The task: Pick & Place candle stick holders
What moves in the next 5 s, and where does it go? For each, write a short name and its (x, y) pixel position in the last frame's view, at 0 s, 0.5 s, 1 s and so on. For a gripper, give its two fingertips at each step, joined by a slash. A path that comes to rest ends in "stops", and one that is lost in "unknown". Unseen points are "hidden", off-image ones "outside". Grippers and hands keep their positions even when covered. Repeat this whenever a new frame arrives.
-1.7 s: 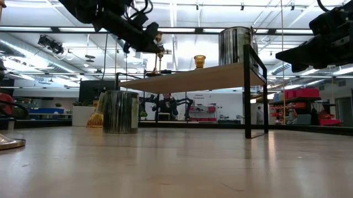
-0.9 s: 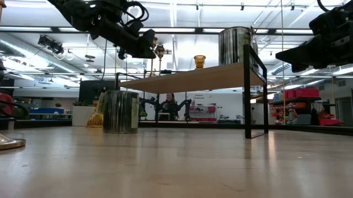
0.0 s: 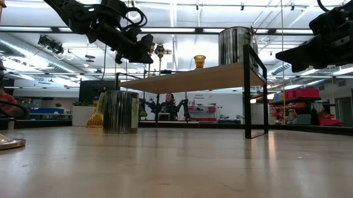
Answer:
robot's left gripper: (151, 61)/(153, 61) (151, 61)/(152, 61) (149, 65)/(151, 64) (148, 65)/(153, 64) (148, 63)/(156, 62) (147, 63)/(158, 60) (148, 57)/(160, 54) (148, 54)/(161, 51) (151, 44)/(163, 40) (147, 44)/(159, 42) (145, 44)/(157, 43)

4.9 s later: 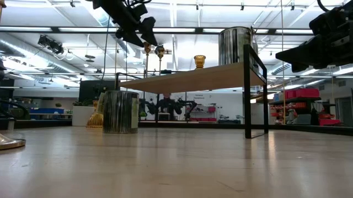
robot's left gripper: (145, 44)/(157, 44) (145, 38)/(157, 37) (149, 31)/(161, 28) (144, 55)/(151, 54) (141, 59)/(144, 59) (145, 61)/(145, 61) (148, 64)/(148, 64) (146, 76)/(146, 76) (143, 80)/(143, 80) stops

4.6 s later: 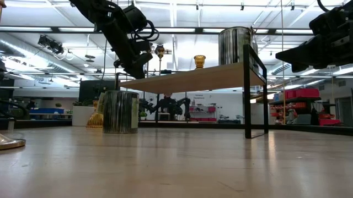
robot's left gripper: (144, 82)/(145, 82) (148, 78)/(148, 78) (151, 60)/(151, 60) (144, 46)/(144, 46) (136, 43)/(136, 43) (130, 44)/(129, 42) (115, 47)/(109, 36) (114, 46)/(107, 33) (114, 46)/(106, 32) (98, 42)/(70, 17) (49, 31)/outside

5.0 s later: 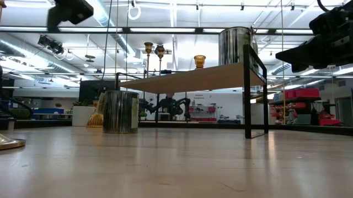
robot's left gripper: (49, 31)/outside (19, 15)/outside outside outside (42, 1)/outside (14, 12)/outside outside outside outside outside (2, 18)/outside

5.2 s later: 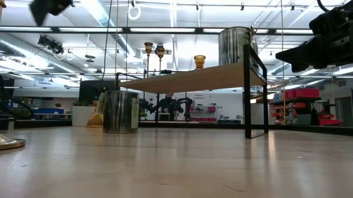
silver cylindrical candle holder with tag: (121, 112) (121, 112) (121, 112) (121, 112) (121, 112) (121, 109) (120, 93) (132, 47) (159, 24) (179, 36) (178, 52)
robot's left gripper: (41, 26)/outside (110, 36)/(95, 25) (129, 60)/(133, 51) (126, 86)/(138, 80) (121, 103)/(133, 101) (119, 108)/(128, 106) (119, 91)/(126, 85) (130, 52)/(139, 37) (154, 30)/(165, 10) (175, 39)/(183, 25) (176, 50)/(181, 43)

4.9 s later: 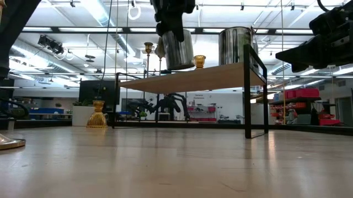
silver cylindrical candle holder with tag: (179, 50) (177, 57) (177, 60) (178, 60) (178, 60) (178, 60) (179, 59) (180, 59) (185, 58) (194, 56) (201, 56)
robot's left gripper: (176, 50)/(181, 42) (174, 56)/(179, 49) (176, 59)/(181, 53) (176, 59)/(181, 53) (179, 45)/(185, 36) (160, 42)/(163, 37) (161, 45)/(162, 44) (162, 51)/(162, 51) (172, 53)/(172, 53) (168, 53)/(168, 53) (183, 48)/(183, 47)

